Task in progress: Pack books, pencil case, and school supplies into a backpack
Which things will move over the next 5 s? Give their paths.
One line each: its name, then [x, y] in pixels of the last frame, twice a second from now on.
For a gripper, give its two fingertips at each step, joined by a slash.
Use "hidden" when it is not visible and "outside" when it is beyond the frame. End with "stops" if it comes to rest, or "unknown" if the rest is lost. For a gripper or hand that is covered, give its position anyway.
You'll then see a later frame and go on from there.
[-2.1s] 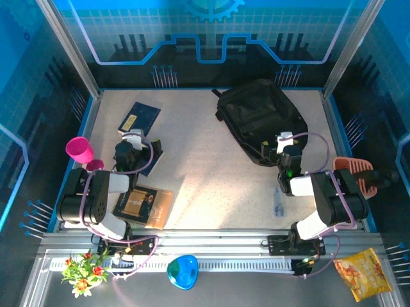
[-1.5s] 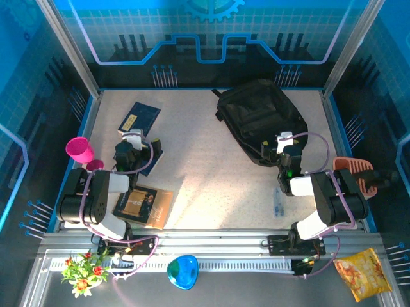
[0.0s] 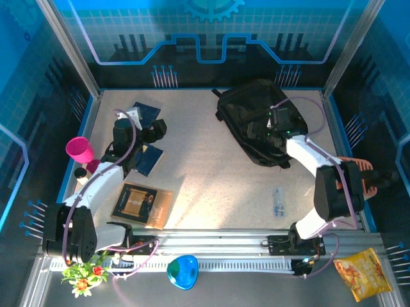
black backpack: [261, 122] [245, 127] [232, 131] stops
left gripper: [162, 120]/[158, 122] [169, 124]/[166, 124] [182, 128]/[179, 126] [219, 135]/[216, 130] [248, 147]/[246, 142] [251, 149]/[249, 144] [254, 150]/[252, 146] [256, 152]/[254, 148] [253, 152]/[252, 150] [253, 151]/[252, 149] [244, 157]/[243, 155]
right gripper: [249, 127]/[252, 123] [219, 136]/[221, 130] [202, 140]/[204, 133] [240, 132]/[243, 126] [257, 147]/[256, 140] [257, 149]/[257, 143] [257, 151]/[258, 146] [257, 153]/[259, 149] [257, 151]/[258, 149] [258, 146]/[259, 143] [257, 144]/[258, 141]

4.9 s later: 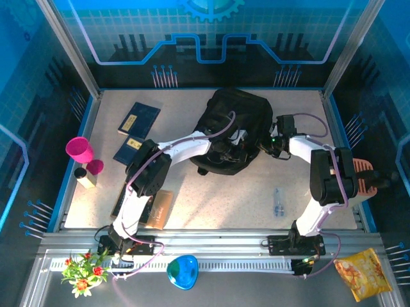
black backpack: [232, 131] [233, 129] [232, 129] [232, 128] [229, 126] stops
left gripper: [247, 155]/[247, 153] [229, 164]/[229, 162] [227, 165]/[227, 163] [220, 165]/[219, 163] [213, 164]/[212, 162] [210, 163]/[210, 161] [218, 167]/[217, 165] [215, 166]/[214, 164] [205, 162]/[204, 161] [211, 157]/[210, 155] [218, 159]/[217, 157]
right gripper: [257, 145]/[258, 142] [256, 141]/[258, 138] [260, 152]/[250, 141] [248, 157]/[245, 151] [242, 156]/[243, 153] [244, 150]/[245, 147] [241, 159]/[237, 154] [239, 162]/[236, 157] [236, 159]/[238, 157] [240, 156]/[242, 153] [246, 157]/[248, 154]

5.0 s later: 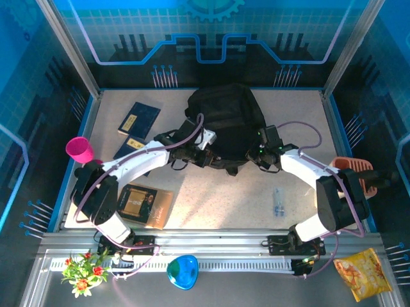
left gripper: [218, 159]/[217, 157] [217, 164]/[217, 162] [217, 164]/[217, 162] [217, 164]/[217, 162] [215, 165]/[214, 163] [211, 162]/[211, 161] [212, 157]/[211, 155] [215, 159]/[214, 157] [213, 164]/[212, 162] [211, 167]/[211, 165] [210, 167]/[209, 165]
right gripper: [246, 157]/[248, 154] [249, 162]/[240, 152] [236, 166]/[226, 153] [229, 163]/[222, 153] [225, 159]/[225, 155] [224, 158]/[226, 155] [227, 155]/[229, 152] [227, 157]/[229, 154] [228, 159]/[229, 156] [226, 159]/[222, 153] [215, 156]/[212, 149]

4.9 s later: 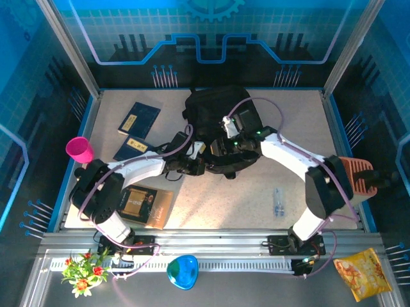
left gripper: [210, 167]/[209, 165] [208, 167]/[208, 165] [208, 167]/[208, 165] [208, 167]/[208, 165] [208, 167]/[208, 165] [208, 168]/[208, 166] [207, 165]/[206, 163] [211, 165]/[210, 163] [209, 166]/[209, 164] [218, 168]/[217, 166] [223, 168]/[222, 166]
right gripper: [215, 154]/[212, 146] [213, 164]/[212, 158] [215, 166]/[214, 160] [219, 160]/[218, 152] [231, 170]/[217, 157] [218, 163]/[219, 159] [220, 161]/[222, 159] [220, 161]/[222, 159] [220, 161]/[222, 159] [218, 162]/[220, 159] [222, 164]/[224, 161]

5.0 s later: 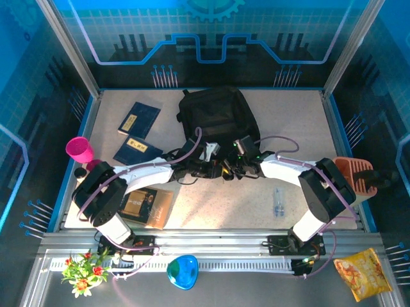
left gripper: [223, 168]/[222, 166] [213, 166]/[212, 164] [212, 164]/[212, 162] [221, 166]/[221, 164] [224, 163]/[222, 159] [211, 155]/[207, 149] [202, 153]/[198, 145] [200, 156]/[195, 147] [199, 158]/[194, 148] [203, 155]/[199, 148] [207, 153]/[203, 148]
right gripper: [222, 164]/[224, 161] [224, 164]/[226, 161] [225, 163]/[227, 160] [227, 161]/[229, 159] [238, 161]/[233, 154] [232, 166]/[227, 158] [220, 167]/[218, 162] [214, 164]/[212, 159] [210, 161]/[208, 158] [213, 162]/[212, 159] [217, 163]/[215, 160]

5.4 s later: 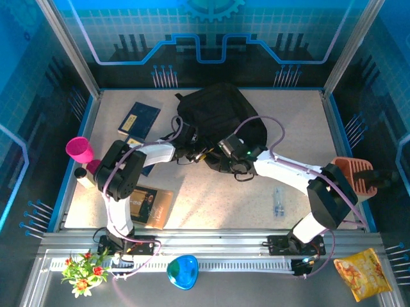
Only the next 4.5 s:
left gripper: [209, 151]/[207, 148] [212, 152]/[209, 149] [212, 152]/[209, 145] [233, 163]/[229, 154] [250, 169]/[247, 164] [249, 169]/[247, 166] [240, 169]/[238, 167] [224, 169]/[223, 167] [210, 165]/[209, 163] [200, 152]/[199, 150]
right gripper: [220, 163]/[218, 161] [228, 163]/[227, 161] [233, 161]/[233, 155] [249, 162]/[243, 152] [262, 163]/[254, 150] [262, 164]/[258, 150] [259, 163]/[257, 151] [252, 159]/[253, 154] [250, 157]/[252, 154] [248, 156]/[250, 153]

